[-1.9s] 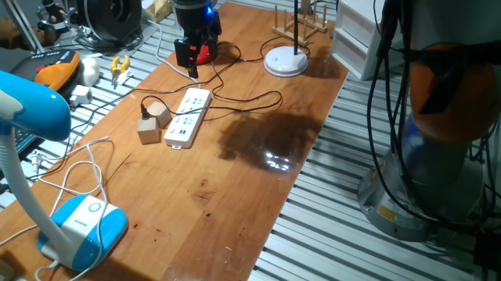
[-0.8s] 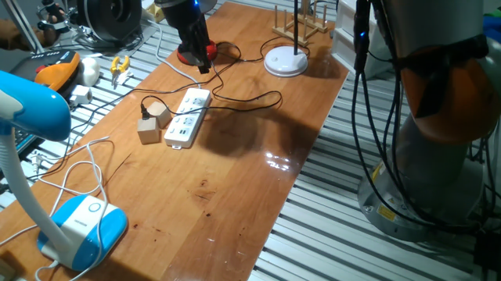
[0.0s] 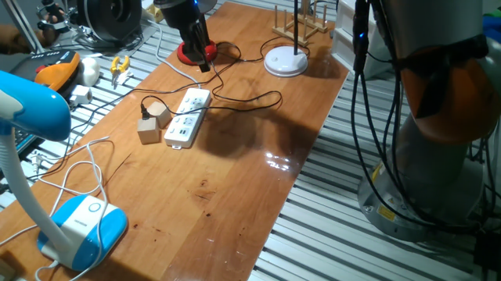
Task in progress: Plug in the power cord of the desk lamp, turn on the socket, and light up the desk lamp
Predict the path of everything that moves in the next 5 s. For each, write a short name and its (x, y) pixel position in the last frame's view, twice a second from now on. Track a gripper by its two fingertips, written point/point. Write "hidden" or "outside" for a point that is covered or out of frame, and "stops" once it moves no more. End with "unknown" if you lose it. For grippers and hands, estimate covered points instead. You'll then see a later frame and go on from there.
gripper: (206, 69)/(206, 69) (206, 69)/(206, 69) (205, 69)/(205, 69) (205, 69)/(205, 69) (182, 86)/(185, 79) (182, 91)/(184, 88) (183, 89)/(183, 89) (177, 84)/(179, 80) (161, 83)/(166, 71) (149, 89)/(157, 73) (147, 94)/(156, 79)

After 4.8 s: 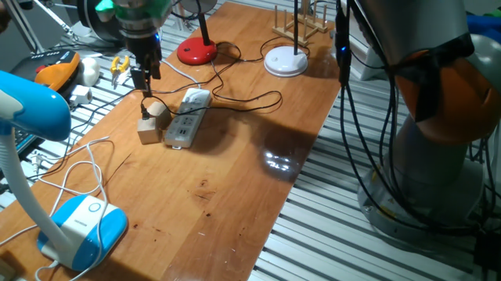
gripper: (148, 92)/(156, 77) (148, 94)/(156, 79) (151, 92)/(155, 81) (148, 93)/(152, 82) (137, 100)/(141, 88) (137, 107)/(140, 98) (138, 112)/(142, 102) (140, 116)/(144, 104) (141, 115)/(144, 106) stops

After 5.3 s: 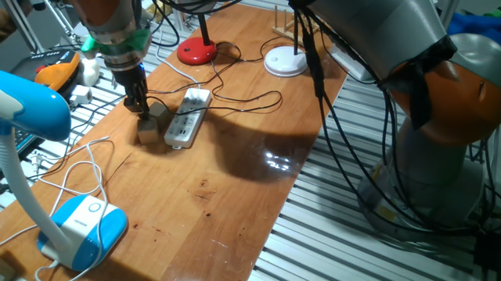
black power plug: (146, 114) (142, 107) (154, 94) (175, 85) (188, 79) (189, 80) (189, 80) (191, 85) (194, 91) stops
gripper: (142, 115)/(144, 110) (139, 108)/(141, 103) (152, 94)/(154, 90) (170, 86)/(172, 81) (187, 79)/(189, 74) (185, 80)/(187, 75) (185, 80)/(187, 75) (189, 86)/(191, 81) (194, 95)/(197, 91) stops

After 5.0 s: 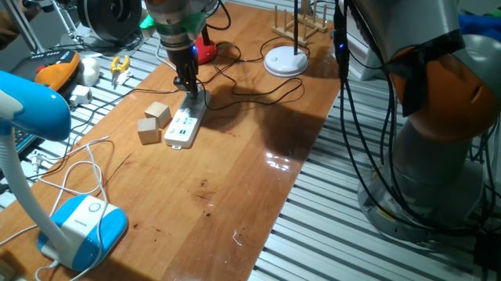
gripper: (191, 95)/(193, 91) (190, 96)/(192, 92) (191, 98)/(193, 93) (192, 100)/(194, 96) (195, 102)/(196, 97) (194, 103)/(196, 97) (187, 100)/(193, 87) (177, 99)/(186, 84) (174, 100)/(187, 87) (172, 100)/(188, 89) (168, 100)/(186, 90)

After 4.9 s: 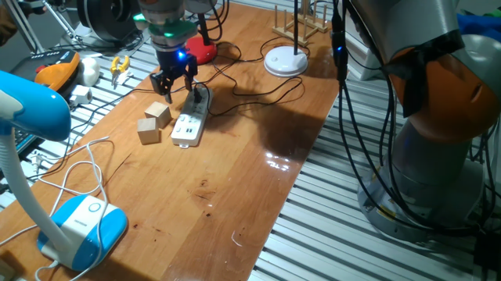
gripper: (169, 100)/(187, 90) (164, 98)/(185, 90) (163, 97)/(185, 91) (162, 97)/(185, 93) (164, 97)/(187, 94) (165, 99)/(188, 97) (164, 101)/(187, 99) (159, 93)/(182, 89) (158, 81)/(181, 75) (167, 69)/(182, 63) (174, 59)/(188, 51)

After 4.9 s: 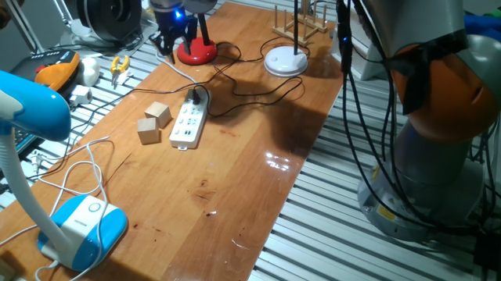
gripper: (173, 61)/(186, 53) (185, 51)/(192, 45) (199, 46)/(199, 46) (208, 44)/(208, 44) (207, 45)/(207, 45) (208, 45)/(208, 45) (210, 44)/(210, 44) (224, 41)/(224, 41) (235, 45)/(235, 45) (244, 47)/(244, 47) (252, 49)/(252, 49)

